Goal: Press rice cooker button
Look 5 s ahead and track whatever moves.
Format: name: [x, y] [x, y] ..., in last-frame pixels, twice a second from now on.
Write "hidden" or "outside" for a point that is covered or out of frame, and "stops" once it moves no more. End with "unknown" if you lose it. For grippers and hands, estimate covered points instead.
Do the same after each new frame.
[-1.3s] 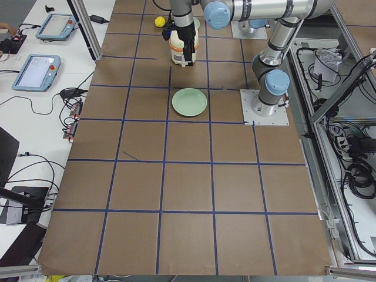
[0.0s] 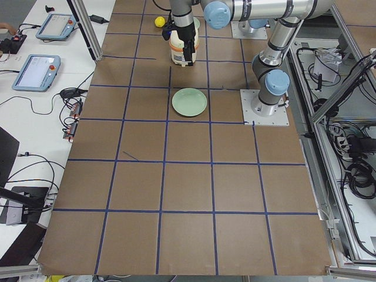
white rice cooker lid: [184, 36] [184, 36] [184, 36] [184, 36] [184, 36] [184, 36] [184, 36] [186, 31] [189, 23] stops

